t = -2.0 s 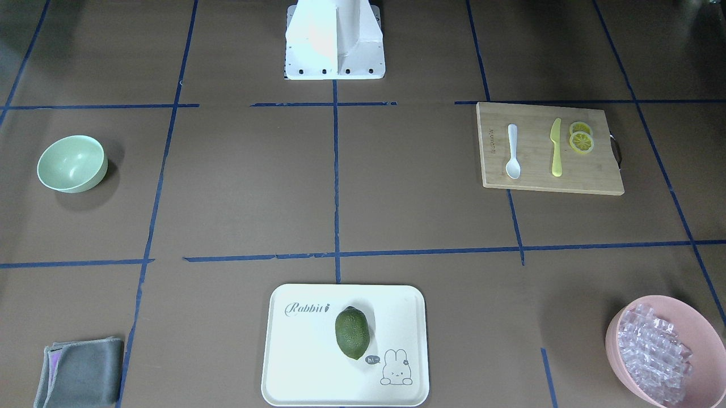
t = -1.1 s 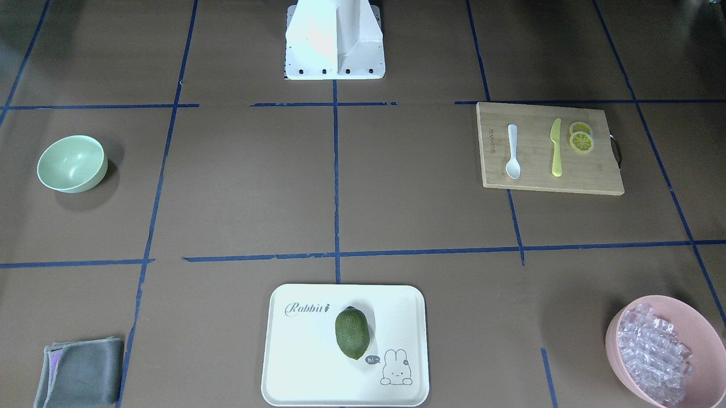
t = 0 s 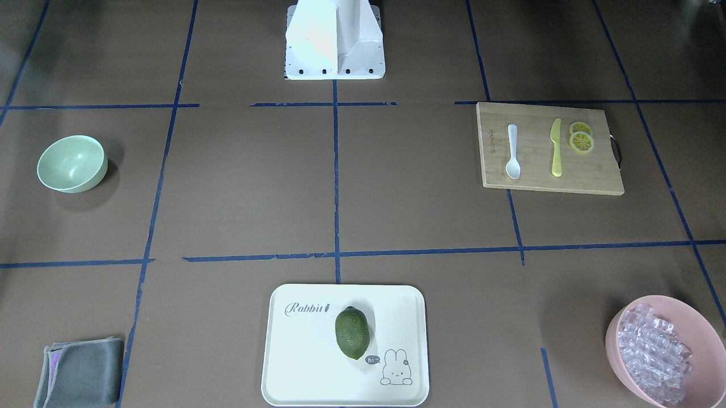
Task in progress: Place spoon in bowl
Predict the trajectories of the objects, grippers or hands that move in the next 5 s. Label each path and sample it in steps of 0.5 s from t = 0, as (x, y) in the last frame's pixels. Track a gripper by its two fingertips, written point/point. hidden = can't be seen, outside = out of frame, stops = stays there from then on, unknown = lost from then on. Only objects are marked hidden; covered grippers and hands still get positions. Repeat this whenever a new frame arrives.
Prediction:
mint green bowl: (73, 163) (73, 163) (73, 163) (73, 163) (73, 163) (74, 163) (80, 163) (127, 156) (174, 149) (238, 147) (315, 149)
robot's right gripper: outside outside (44, 155)/(3, 154) (66, 157)/(26, 155) (65, 163)/(24, 160) (63, 165)/(33, 162) (55, 162)/(51, 162) (60, 150)/(58, 150) (112, 152)/(110, 152) (231, 143)/(228, 143) (293, 148)/(291, 148)

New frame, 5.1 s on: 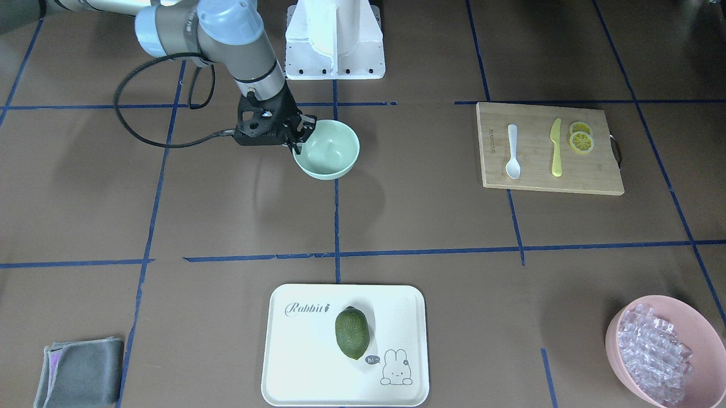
mint green bowl: (327, 150) (333, 154) (337, 157) stops
robot's left gripper: outside outside outside outside outside outside (690, 123)/(645, 116) (608, 118)/(567, 118) (550, 132)/(512, 134) (533, 153)/(497, 155) (531, 155)/(495, 156)
robot's right gripper: (299, 151)/(297, 151) (309, 160)/(307, 160) (312, 157)/(310, 157) (325, 153)/(304, 154) (337, 147)/(299, 150) (338, 144)/(299, 148) (323, 152)/(282, 155) (267, 165)/(222, 164) (188, 171)/(136, 174) (135, 174)/(82, 180) (131, 174)/(77, 179)

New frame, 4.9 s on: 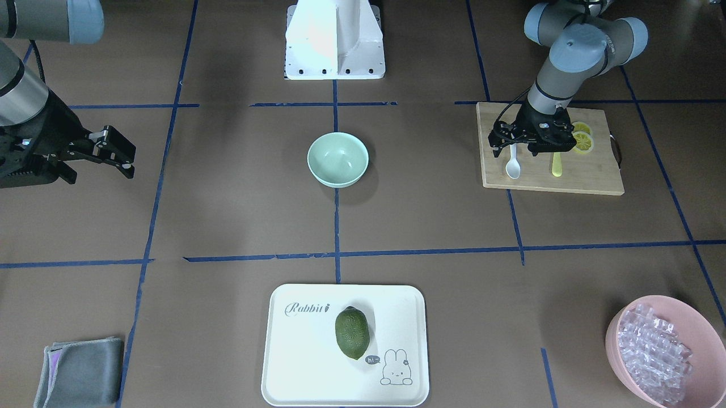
white plastic spoon: (513, 154) (513, 154) (513, 150) (513, 144) (510, 139) (439, 140) (367, 140) (346, 141) (343, 143) (343, 147) (343, 151)
robot's left gripper: (531, 155)/(495, 156) (529, 155)/(496, 156) (517, 157)/(505, 158) (512, 150)/(506, 151) (512, 134)/(506, 134) (453, 128)/(447, 129) (359, 130)/(353, 132) (339, 131)/(333, 132) (342, 132)/(331, 134) (357, 128)/(319, 136) (390, 136)/(350, 142)
robot's right gripper: (131, 174)/(77, 179) (131, 174)/(78, 179) (129, 175)/(74, 180) (126, 175)/(72, 180) (120, 176)/(65, 181) (75, 177)/(19, 181) outside outside outside outside outside

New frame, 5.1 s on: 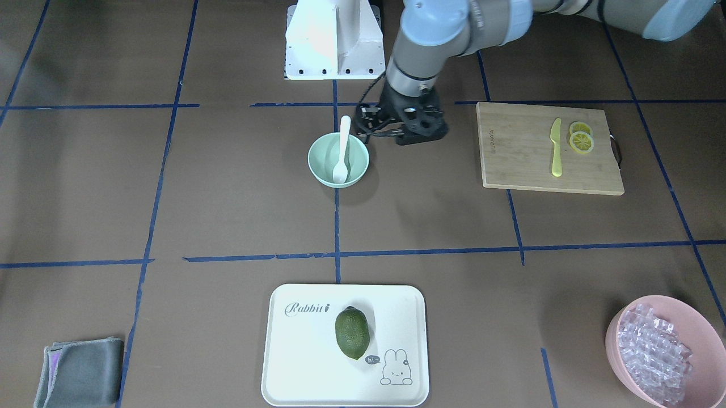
robot's left gripper: (403, 136)/(363, 142) (510, 138)/(468, 140) (634, 143)/(589, 141) outside/(706, 147) outside outside outside outside stops

